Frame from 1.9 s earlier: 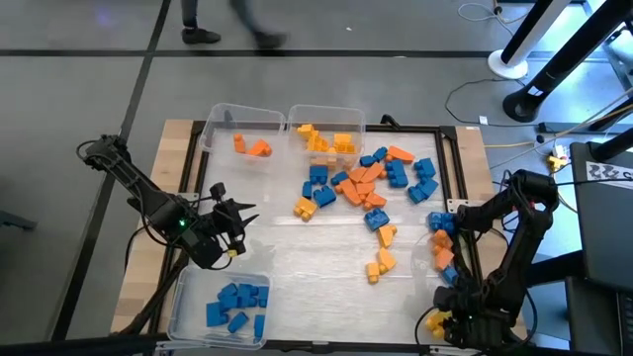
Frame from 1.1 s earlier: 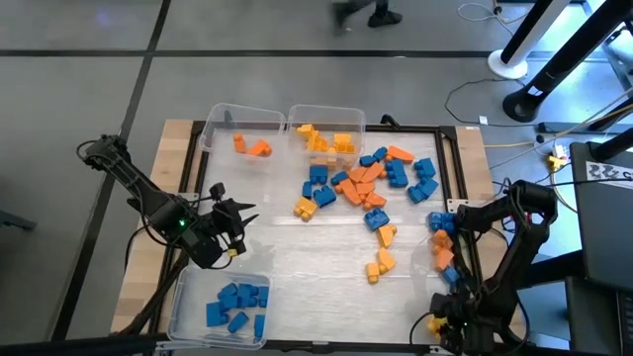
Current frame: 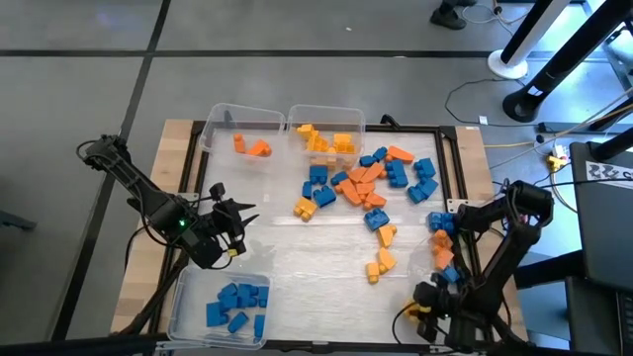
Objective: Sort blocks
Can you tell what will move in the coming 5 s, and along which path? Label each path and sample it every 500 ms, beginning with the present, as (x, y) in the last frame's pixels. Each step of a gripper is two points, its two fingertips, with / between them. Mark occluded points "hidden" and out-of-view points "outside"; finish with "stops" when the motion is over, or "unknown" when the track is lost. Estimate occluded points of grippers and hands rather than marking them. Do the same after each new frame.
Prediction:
large yellow block: (415, 311) (395, 292) (381, 285) (380, 292) (381, 295) (382, 297) stops
robot's right gripper: (410, 310)/(413, 301) (391, 292)/(395, 284) (376, 283)/(380, 274) (378, 283)/(380, 280) (379, 285)/(380, 281) (379, 289)/(383, 276) (384, 295)/(385, 282) (389, 300)/(390, 287) (387, 300)/(388, 287) stops

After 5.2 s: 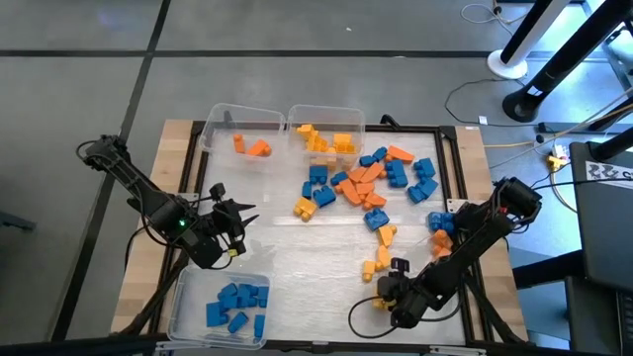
large yellow block: (383, 302) (382, 302) (381, 302) (380, 302) (375, 301) (360, 290) (330, 265) (299, 212) (311, 129) (317, 138) (321, 142)
robot's left gripper: (257, 206)/(259, 214) (257, 206)/(259, 214) (257, 206)/(259, 214) (257, 206)/(259, 214) (257, 206)/(259, 214) (257, 206)/(259, 214) (257, 206)/(259, 214) (257, 208)/(259, 216) (257, 207)/(260, 215) (259, 194)/(262, 201) (269, 190)/(273, 197)
robot's right gripper: (384, 298)/(385, 286) (384, 301)/(385, 285) (382, 299)/(384, 284) (380, 301)/(381, 288) (374, 303)/(375, 291) (361, 292)/(363, 280) (331, 270)/(332, 258) (300, 217)/(300, 205) (311, 135)/(316, 125) (318, 127)/(327, 112) (318, 129)/(326, 110)

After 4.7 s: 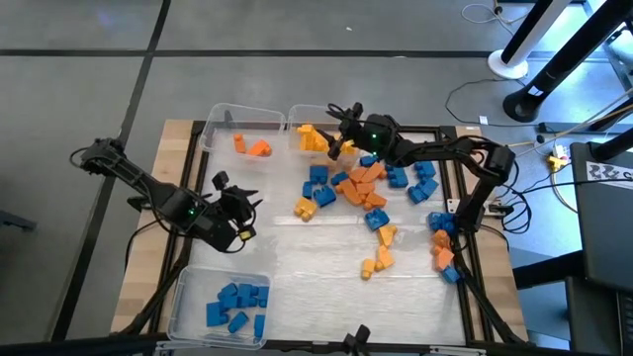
robot's left gripper: (259, 192)/(263, 199) (284, 198)/(286, 206) (302, 183)/(303, 192) (307, 188)/(305, 201) (312, 199)/(308, 211) (311, 197)/(307, 209) (311, 199)/(307, 211) (312, 204)/(309, 216) stops
robot's right gripper: (317, 128)/(327, 112) (323, 138)/(327, 118) (330, 186)/(326, 165) (342, 216)/(336, 195) (348, 226)/(343, 205) stops

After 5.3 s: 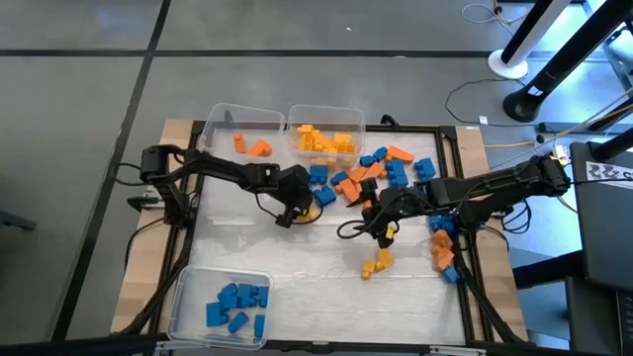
large yellow block: (308, 213) (303, 221) (299, 231) (299, 232) (300, 232) (294, 241) (288, 250) (287, 252) stops
robot's left gripper: (310, 204)/(305, 216) (302, 216)/(297, 228) (302, 223)/(298, 235) (304, 221)/(300, 233) (307, 219)/(302, 231) (299, 234)/(295, 244) (292, 243)/(290, 245) (290, 246)/(290, 246) (291, 243)/(290, 245) (288, 245)/(286, 250) (286, 246)/(283, 251)
robot's right gripper: (353, 227)/(347, 207) (354, 227)/(348, 207) (354, 227)/(348, 207) (354, 228)/(348, 207) (354, 228)/(348, 207) (354, 228)/(348, 207) (354, 228)/(348, 207) (354, 228)/(348, 207) (354, 228)/(348, 207) (338, 251)/(330, 231) (314, 269)/(307, 251)

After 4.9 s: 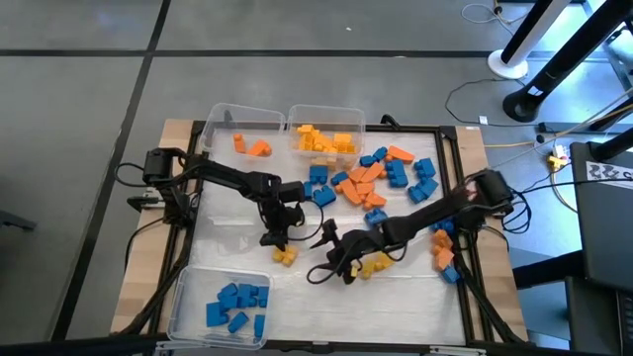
large yellow block: (285, 255) (284, 255) (284, 254) (286, 253) (294, 246) (306, 192) (319, 138) (317, 126) (312, 123) stops
robot's left gripper: (286, 246)/(284, 251) (285, 246)/(283, 251) (283, 251)/(280, 257) (280, 257)/(279, 257) (290, 248)/(290, 248) (319, 214)/(319, 215) (324, 139)/(324, 139) (318, 133)/(319, 134) (311, 124)/(314, 130) stops
robot's right gripper: (318, 267)/(311, 249) (299, 265)/(296, 246) (292, 255)/(292, 237) (292, 255)/(291, 237) (306, 253)/(304, 237) (334, 254)/(330, 237) (356, 265)/(351, 244) (368, 272)/(364, 251) (372, 279)/(365, 260) stops

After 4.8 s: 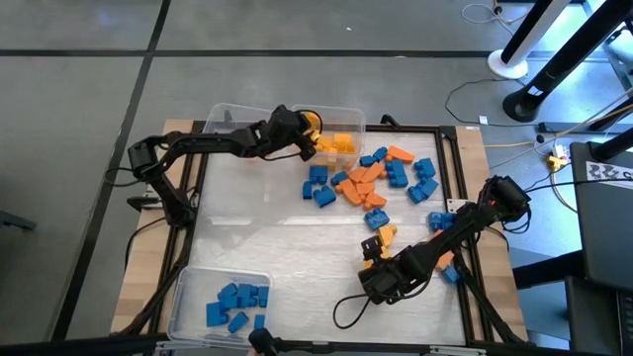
large yellow block: (310, 124) (313, 132) (310, 134) (310, 134) (311, 139) stops
robot's left gripper: (307, 122)/(313, 132) (314, 133)/(321, 144) (309, 143)/(318, 148) (311, 143)/(320, 147) (307, 145)/(315, 152) (311, 147)/(318, 155) (309, 163)/(312, 175) (304, 198)/(304, 212) (292, 214)/(290, 228) (288, 208)/(288, 222) (290, 205)/(292, 219)
robot's right gripper: (373, 278)/(365, 260) (374, 277)/(364, 260) (373, 277)/(363, 260) (372, 277)/(362, 260) (370, 277)/(361, 260) (371, 278)/(362, 261) (375, 276)/(362, 260) (373, 272)/(360, 259) (368, 273)/(362, 266) (347, 260)/(340, 253) (333, 193)/(326, 186)

